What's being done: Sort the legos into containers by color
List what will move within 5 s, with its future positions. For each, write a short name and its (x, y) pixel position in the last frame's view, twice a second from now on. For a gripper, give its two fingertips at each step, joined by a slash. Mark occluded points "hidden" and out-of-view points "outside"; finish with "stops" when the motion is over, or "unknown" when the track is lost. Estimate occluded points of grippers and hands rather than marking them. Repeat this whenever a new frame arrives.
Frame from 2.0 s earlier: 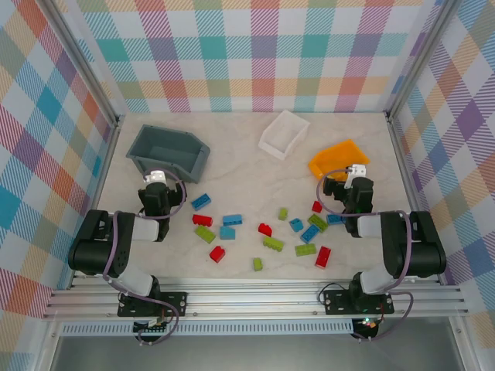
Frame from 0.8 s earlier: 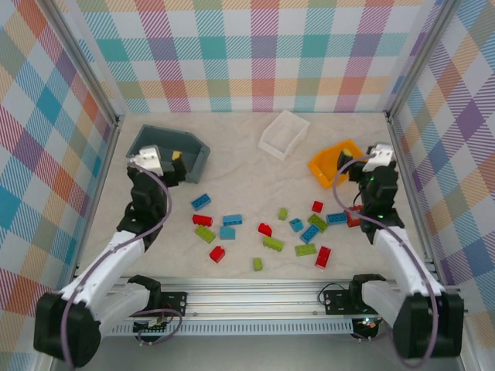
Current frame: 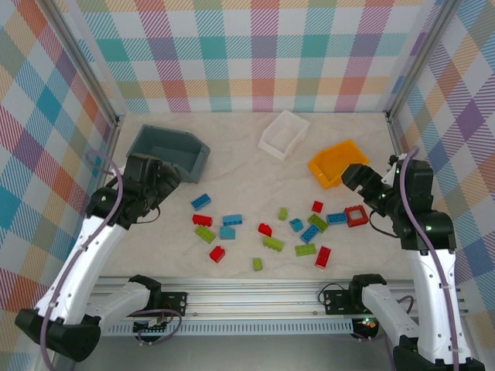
gray bin: (168, 154) (168, 154) (174, 155) (193, 149) (202, 144) (211, 140) (221, 140) (228, 146) (224, 152) stops
white bin: (284, 134) (284, 134) (284, 134) (284, 134) (284, 134) (284, 134) (282, 141) (276, 154) (265, 159) stops
orange bin: (338, 163) (338, 163) (338, 163) (336, 162) (329, 156) (322, 150) (316, 147) (310, 149) (299, 152) stops
robot's left gripper: (150, 198)/(170, 178) (155, 179)/(170, 162) (163, 170)/(167, 166) (172, 154)/(173, 153) (188, 148)/(189, 148) (194, 143)/(195, 142) (201, 140)/(202, 140) (209, 151)/(210, 151) (203, 154)/(205, 154) (193, 150)/(207, 148) (196, 162)/(212, 159)
robot's right gripper: (347, 172)/(366, 187) (332, 173)/(349, 188) (325, 158)/(343, 174) (316, 132)/(336, 148) (309, 129)/(329, 142) (294, 132)/(312, 143) (296, 145)/(304, 148) (286, 156)/(293, 157) (278, 157)/(296, 159) (309, 141)/(326, 146) (308, 153)/(319, 155)

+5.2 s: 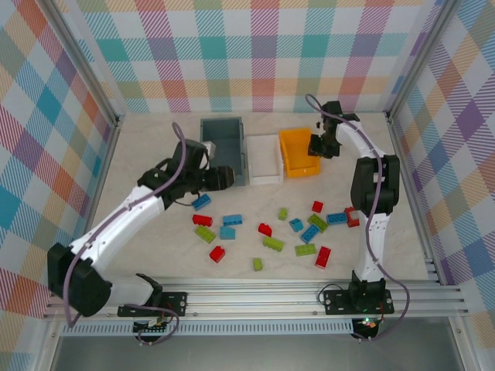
orange bin: (300, 152) (309, 158) stops
red window frame lego: (356, 216) (356, 216) (356, 216) (356, 216) (355, 216) (344, 196) (320, 158) (308, 159) (307, 164) hidden (306, 164)
robot's left gripper: (213, 177)/(230, 176) (227, 186)/(244, 185) (247, 195)/(265, 197) (294, 221)/(311, 229) (300, 223)/(318, 230) (295, 216)/(313, 223) (267, 191)/(289, 196) (263, 181)/(285, 185) (252, 186)/(275, 189) (180, 206)/(200, 200) (188, 205)/(209, 206)
robot's right gripper: (312, 155)/(319, 156) (321, 165)/(326, 165) (333, 158)/(348, 162) (367, 214)/(376, 229) (359, 213)/(366, 224) (362, 217)/(364, 220) (328, 152)/(331, 153) (310, 156)/(313, 156) (307, 149)/(319, 150) (264, 187)/(279, 182) (251, 217)/(267, 208)

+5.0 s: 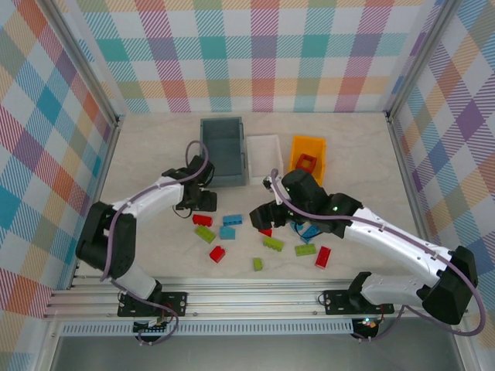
long blue brick: hidden (201, 202) (199, 202) (210, 178) (218, 159) (218, 166) (217, 170) (217, 170) (217, 170) (217, 170) hidden
small green brick: hidden hidden hidden hidden (283, 213) (283, 213) (283, 213) (283, 213) (268, 207) (238, 196) hidden
robot's left gripper: (188, 205)/(209, 206) (190, 196)/(208, 202) (194, 200)/(202, 203) (189, 173)/(198, 173) (213, 158)/(222, 158) (209, 158)/(226, 157) (228, 178)/(248, 178) (232, 201)/(252, 203) (224, 197)/(244, 198) (218, 199)/(238, 200) (189, 203)/(210, 202)
robot's right gripper: (251, 217)/(267, 208) (245, 217)/(261, 209) (245, 215)/(262, 208) (249, 205)/(267, 199) (250, 193)/(269, 189) (286, 188)/(305, 190) (281, 212)/(296, 213) (277, 211)/(288, 212) (279, 206)/(285, 207) (260, 160)/(265, 160) (232, 194)/(249, 189)

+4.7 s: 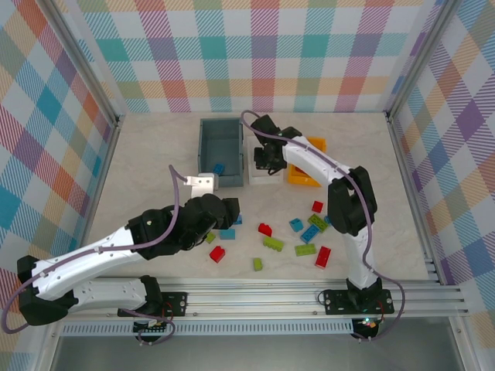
small green brick: hidden hidden (203, 209) hidden hidden hidden hidden (267, 169) stops
robot's left gripper: (213, 200)/(233, 201) (178, 204)/(198, 201) (169, 207)/(189, 203) (169, 207)/(189, 203) (170, 207)/(191, 203) (180, 205)/(201, 202) (225, 200)/(246, 202) (226, 209)/(246, 210) (209, 236)/(233, 235) (214, 234)/(236, 234) (224, 233)/(237, 234)
robot's right gripper: (261, 165)/(268, 165) (211, 206)/(230, 199) (193, 205)/(211, 198) (197, 212)/(209, 207) (201, 213)/(211, 209) (217, 199)/(225, 195) (262, 164)/(270, 165) (257, 163)/(273, 163) (255, 203)/(276, 198) (273, 231)/(294, 224) (273, 230)/(293, 224)

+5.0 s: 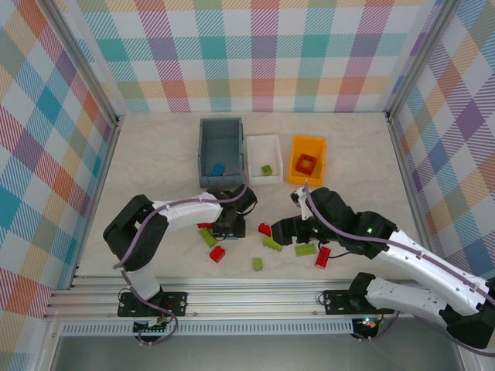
light blue brick: (229, 233) hidden hidden hidden (229, 170) hidden (229, 170) stops
small red brick: hidden hidden hidden hidden hidden (317, 206) (317, 206) hidden hidden hidden (299, 153)
robot's left gripper: (224, 233)/(237, 234) (227, 214)/(239, 214) (216, 165)/(225, 163) (216, 165)/(225, 163) (213, 163)/(229, 160) (243, 181)/(261, 180) (259, 207)/(277, 208) (258, 203)/(276, 204) (272, 187)/(291, 190) (278, 185)/(297, 188) (249, 208)/(267, 209)
robot's right gripper: (273, 230)/(293, 224) (271, 222)/(291, 215) (252, 192)/(272, 185) (252, 191)/(272, 185) (262, 193)/(284, 190) (308, 202)/(328, 207) (308, 207)/(323, 210) (313, 190)/(322, 192) (305, 144)/(312, 147) (297, 145)/(310, 149) (303, 141)/(317, 144)

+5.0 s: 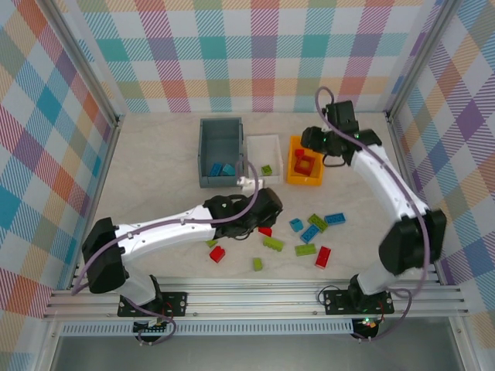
long green brick: (208, 237) (208, 237) hidden hidden hidden hidden hidden (257, 168) stops
robot's left gripper: (251, 208)/(269, 208) (199, 239)/(216, 231) (204, 241)/(215, 235) (202, 227)/(209, 224) (256, 163)/(263, 162) (254, 163)/(261, 163) (255, 165)/(266, 166) (260, 147)/(269, 147) (278, 233)/(287, 236) (279, 241)/(288, 244) (279, 240)/(287, 243)
robot's right gripper: (304, 140)/(317, 143) (258, 233)/(272, 224) (254, 234)/(268, 225) (255, 217)/(271, 209) (283, 170)/(299, 172) (289, 167)/(305, 170) (290, 170)/(306, 174) (307, 183)/(321, 188) (322, 242)/(337, 250) (315, 251)/(331, 258) (317, 257)/(331, 263)

